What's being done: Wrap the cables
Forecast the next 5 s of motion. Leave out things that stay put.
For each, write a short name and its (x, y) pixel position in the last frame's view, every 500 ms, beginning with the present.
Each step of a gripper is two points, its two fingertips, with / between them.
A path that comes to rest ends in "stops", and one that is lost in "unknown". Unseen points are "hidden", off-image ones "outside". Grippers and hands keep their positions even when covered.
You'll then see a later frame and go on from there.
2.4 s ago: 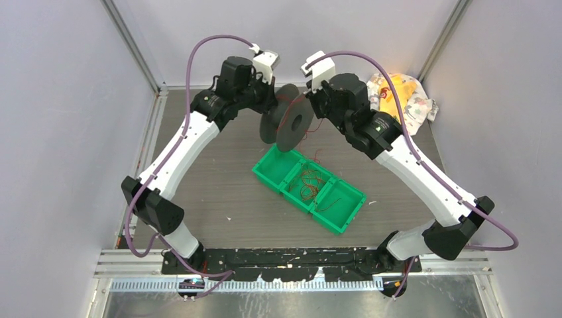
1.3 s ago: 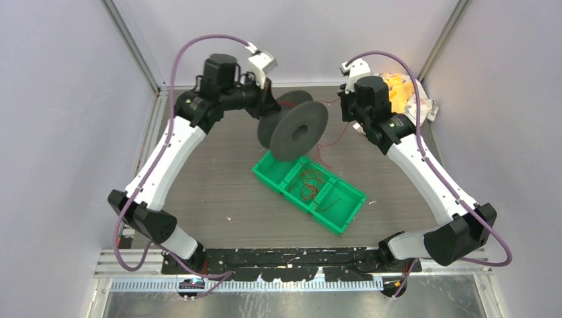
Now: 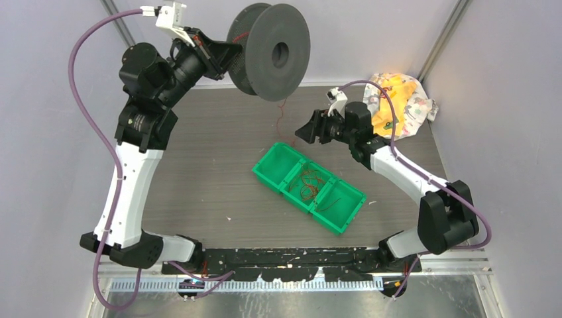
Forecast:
dark grey spool: (269, 51) (269, 48) (253, 43) (238, 50) (252, 79) (268, 108) (279, 122) (284, 122) (278, 101) (272, 80) (266, 62)
thin red cable: (280, 109) (283, 106) (280, 95) (269, 98) (268, 110) (278, 105) (292, 110) (298, 105) (284, 90) (270, 75) (257, 62)
robot's left gripper: (239, 44)/(240, 44) (238, 41)/(239, 41) (231, 37)/(233, 37) (214, 47)/(215, 46) (235, 74)/(237, 74) (261, 94)/(262, 94) (272, 118)/(273, 119) (266, 102)/(267, 103) (251, 70)/(252, 71) (244, 55)/(245, 55) (235, 50)/(236, 50)
robot's right gripper: (296, 133)/(308, 130) (276, 137)/(287, 134) (278, 136)/(278, 136) (270, 162)/(270, 162) (266, 148)/(266, 147) (279, 118)/(279, 118) (318, 90)/(318, 90) (316, 109)/(316, 109) (301, 114)/(303, 113) (291, 119)/(297, 117) (293, 124)/(304, 122)

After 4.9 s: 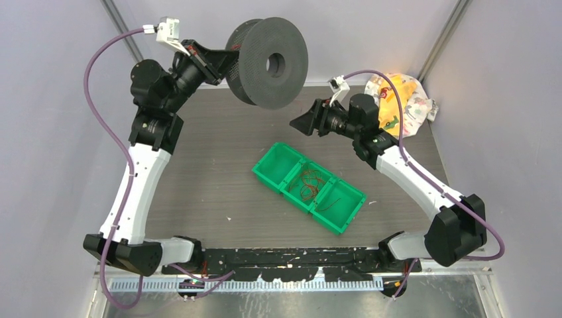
dark grey spool: (267, 62) (265, 62) (265, 61) (264, 61) (264, 61) (261, 58) (254, 54) (268, 87) (288, 127) (292, 122) (293, 105)
thin red cable: (258, 62) (259, 69) (260, 77) (260, 78) (260, 77) (261, 81) (256, 90) (266, 100) (285, 103) (293, 99) (295, 98)
robot's left gripper: (236, 51)/(237, 51) (232, 49)/(233, 49) (232, 49)/(233, 49) (232, 49)/(233, 49) (232, 49)/(233, 49) (232, 49)/(233, 49) (222, 46)/(223, 46) (252, 84)/(253, 84) (278, 107)/(279, 107) (276, 101)/(277, 102) (277, 79)/(277, 79)
robot's right gripper: (291, 122)/(302, 120) (288, 129)/(300, 128) (286, 128)/(299, 128) (280, 124)/(293, 124) (278, 115)/(291, 116) (283, 116)/(284, 116) (285, 131)/(285, 131) (275, 123)/(276, 123) (303, 85)/(303, 84) (316, 102)/(317, 102) (321, 113)/(321, 113)

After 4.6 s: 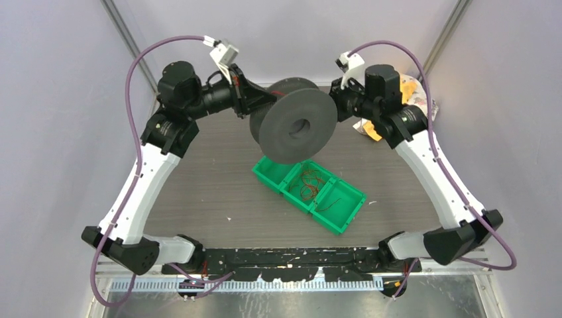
dark grey spool: (293, 120) (293, 101) (289, 92) (285, 87) (284, 79) (285, 84) (287, 91) (288, 99) (289, 103) stops
robot's left gripper: (275, 94)/(275, 95) (275, 80)/(275, 80) (261, 78)/(261, 78) (259, 83)/(260, 82) (259, 79)/(259, 78) (265, 88)/(265, 87) (267, 93)/(267, 92) (268, 101)/(269, 100) (269, 105)/(270, 104) (272, 111)/(273, 108) (274, 115)/(275, 111)
robot's right gripper: (318, 107)/(318, 107) (320, 113)/(321, 112) (316, 111)/(316, 111) (313, 109)/(313, 109) (297, 102)/(297, 102) (297, 95)/(297, 95) (298, 96)/(298, 96) (298, 108)/(298, 109) (297, 112)/(298, 113) stops

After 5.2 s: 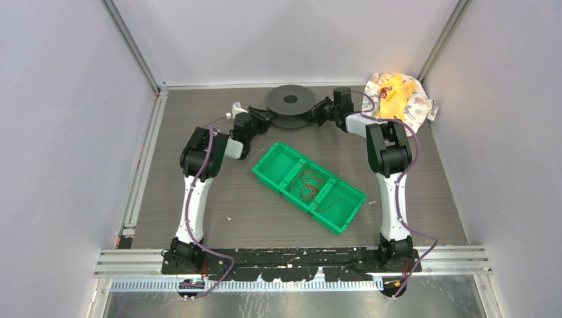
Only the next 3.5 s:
robot's left gripper: (273, 116)/(275, 111) (273, 119)/(274, 114) (267, 123)/(269, 117) (266, 124)/(269, 117) (259, 127)/(265, 117) (256, 130)/(262, 119) (245, 121)/(255, 112) (198, 123)/(224, 114)
robot's right gripper: (298, 115)/(298, 115) (298, 119)/(298, 119) (298, 117)/(299, 120) (298, 116)/(299, 119) (304, 115)/(305, 119) (308, 113)/(311, 121) (329, 104)/(338, 116) (373, 102)/(399, 115)

